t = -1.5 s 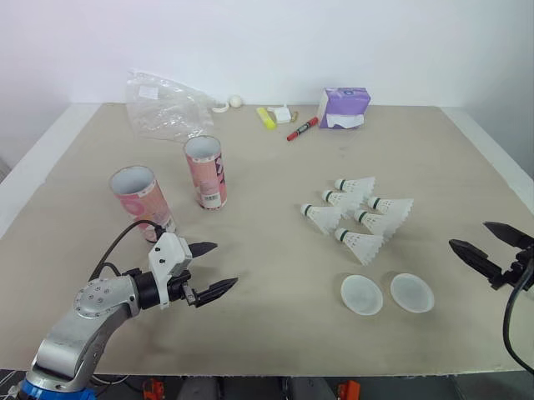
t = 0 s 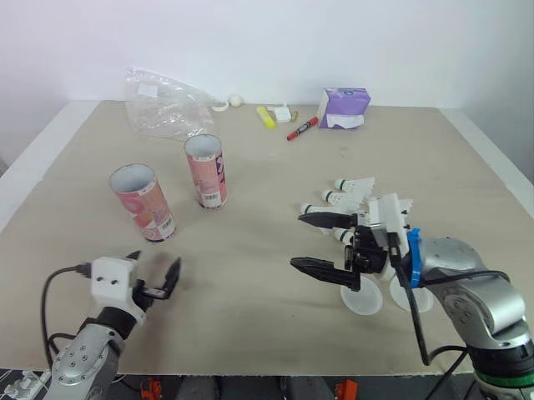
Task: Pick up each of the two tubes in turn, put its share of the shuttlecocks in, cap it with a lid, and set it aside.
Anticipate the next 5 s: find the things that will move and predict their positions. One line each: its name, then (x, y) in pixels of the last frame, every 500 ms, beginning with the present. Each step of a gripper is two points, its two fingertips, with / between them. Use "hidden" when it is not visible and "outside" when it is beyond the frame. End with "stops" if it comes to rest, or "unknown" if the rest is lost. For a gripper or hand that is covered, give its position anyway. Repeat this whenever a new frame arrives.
pink shuttlecock tube: (144, 205) (143, 202) (142, 198) (146, 196) (148, 195) (148, 195) (179, 220) (232, 243) (246, 245) (260, 247) (267, 248)
left gripper: (140, 251)/(180, 258) (138, 235)/(178, 241) (137, 218)/(176, 224) (140, 209)/(179, 215) (145, 206)/(184, 211) (148, 206)/(179, 209) (177, 225)/(196, 243) (229, 243)/(230, 273) (237, 245)/(236, 274) (246, 247)/(243, 275) (251, 248)/(247, 276)
right gripper: (298, 217)/(290, 262) (294, 216)/(286, 259) (290, 215)/(282, 256) (290, 214)/(282, 255) (292, 218)/(285, 258) (294, 218)/(286, 258) (292, 223)/(285, 269) (304, 232)/(295, 277) (341, 235)/(320, 268) (378, 239)/(345, 259) (388, 247)/(351, 258)

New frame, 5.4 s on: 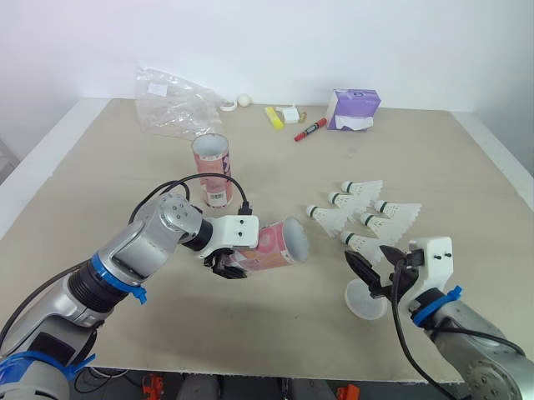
white shuttlecock: (365, 247) (367, 245) (366, 230) (342, 224) (303, 234) (283, 241) stops
white shuttlecock: (328, 218) (329, 218) (330, 218) (331, 218) (331, 218) (331, 218) (331, 218) (331, 218) (330, 217) (344, 188) (322, 222)
right gripper: (380, 246)/(345, 251) (367, 247)/(351, 249) (360, 238)/(353, 240) (338, 236)/(333, 239) (331, 220)/(318, 238) (364, 202)/(333, 224) (346, 222)/(316, 228) (338, 219)/(309, 220) (327, 217)/(312, 217) (333, 195)/(328, 197) (316, 236)/(312, 238)

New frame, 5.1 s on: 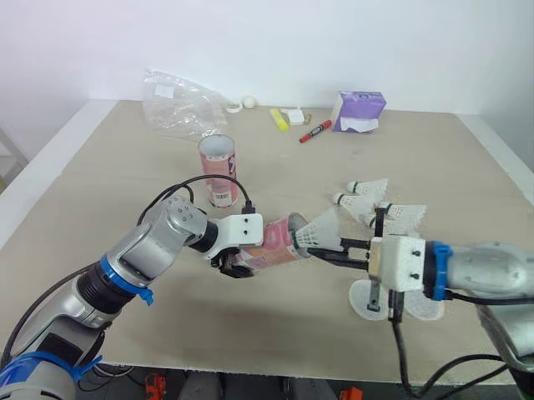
white shuttlecock: (315, 233) (289, 241) (287, 240) (287, 240) (287, 240) (288, 241) (289, 241) (290, 240) hidden hidden hidden
white shuttlecock: (389, 227) (390, 228) (389, 227) (389, 227) (389, 227) (393, 223) (391, 211) (333, 222) (312, 229) (301, 235) (293, 239)
right gripper: (310, 248)/(306, 250) (340, 202)/(320, 248) (422, 223)/(387, 241) (410, 236)/(377, 241) (393, 233)/(365, 232) (383, 223)/(376, 224) (379, 217)/(374, 218) (328, 233)/(324, 236) (316, 233)/(313, 237) (314, 230)/(312, 235) (313, 227)/(312, 233)

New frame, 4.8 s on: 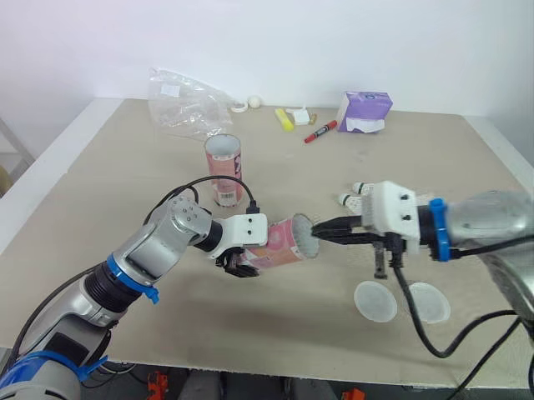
pink shuttlecock tube: (279, 243) (279, 243) (279, 243) (279, 243) (292, 238) (301, 251) (301, 253) (301, 251) (301, 250) (302, 247) (304, 245)
translucent white round lid: (375, 301) (375, 301) (375, 301) (375, 301) (380, 305) (381, 306) (380, 296) (376, 275) (373, 253) (352, 241) (326, 231)
left gripper: (262, 245)/(259, 274) (263, 245)/(259, 274) (263, 244)/(260, 274) (264, 244)/(260, 273) (287, 243)/(291, 274) (306, 255)/(311, 286) (307, 256)/(312, 286) (307, 254)/(312, 284) (307, 253)/(312, 283) stops
right gripper: (312, 228)/(311, 234) (314, 225)/(313, 231) (315, 222)/(315, 227) (317, 219)/(317, 224) (355, 230)/(354, 235) (374, 258)/(372, 278) (382, 256)/(379, 292) (377, 242)/(375, 264) (372, 229)/(370, 236) (347, 218)/(347, 223) (319, 207)/(319, 213)

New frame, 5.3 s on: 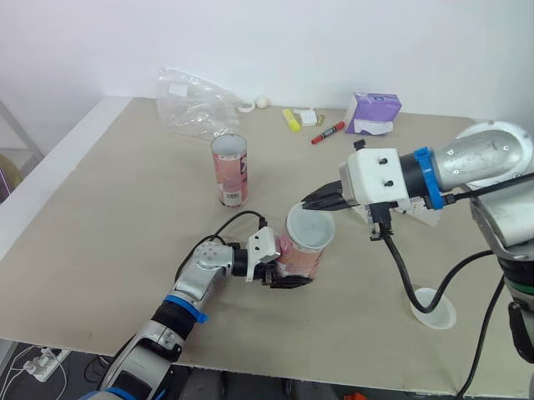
pink shuttlecock tube: (305, 244) (305, 244) (305, 244) (304, 245) (303, 245) (302, 246) (301, 248) (295, 250) (290, 251) (283, 250) (277, 247)
translucent white round lid: (310, 225) (310, 225) (310, 226) (309, 226) (308, 226) (307, 226) (306, 229) (300, 231) (295, 232) (287, 231) (280, 227)
left gripper: (309, 249)/(314, 279) (309, 249)/(314, 279) (309, 249)/(314, 279) (308, 249)/(313, 279) (308, 249)/(313, 279) (307, 248)/(312, 278) (305, 248)/(308, 284) (286, 242)/(289, 285) (260, 245)/(266, 285) (250, 250)/(257, 291) (249, 250)/(256, 290)
right gripper: (301, 201)/(302, 208) (301, 193)/(303, 205) (303, 181)/(305, 202) (301, 190)/(303, 207) (300, 203)/(300, 214) (298, 217)/(297, 222) (347, 221)/(342, 239) (320, 246)/(308, 285) (298, 251)/(282, 287) (284, 251)/(265, 284) (276, 249)/(257, 280)

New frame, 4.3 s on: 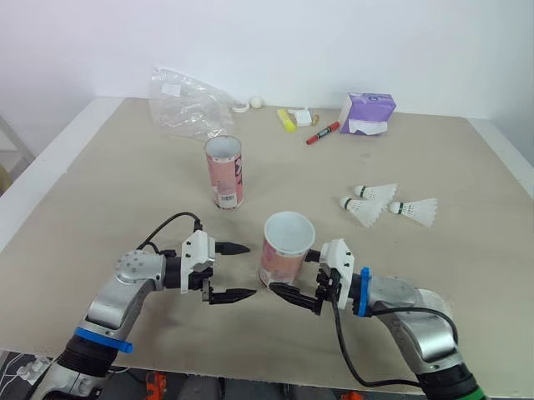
pink shuttlecock tube: (285, 251) (280, 248) (274, 245) (270, 244) (269, 244) (272, 244) (291, 237) (310, 231) (482, 217) (526, 261) (525, 263)
translucent white round lid: (290, 233) (283, 229) (276, 225) (272, 223) (271, 225) (275, 225) (296, 219) (317, 212) (519, 189) hidden hidden
left gripper: (250, 250)/(257, 291) (249, 250)/(256, 290) (248, 249)/(256, 290) (247, 249)/(255, 288) (246, 247)/(254, 287) (246, 245)/(254, 285) (250, 243)/(259, 283) (255, 241)/(263, 281) (281, 237)/(289, 281) (287, 242)/(293, 288) (285, 241)/(292, 285)
right gripper: (287, 252)/(269, 286) (279, 250)/(260, 282) (271, 248)/(252, 278) (265, 247)/(246, 276) (263, 248)/(245, 275) (265, 248)/(247, 273) (281, 241)/(261, 265) (296, 235)/(276, 257) (459, 218)/(429, 224) (517, 254)/(491, 257) (524, 267)/(491, 270)

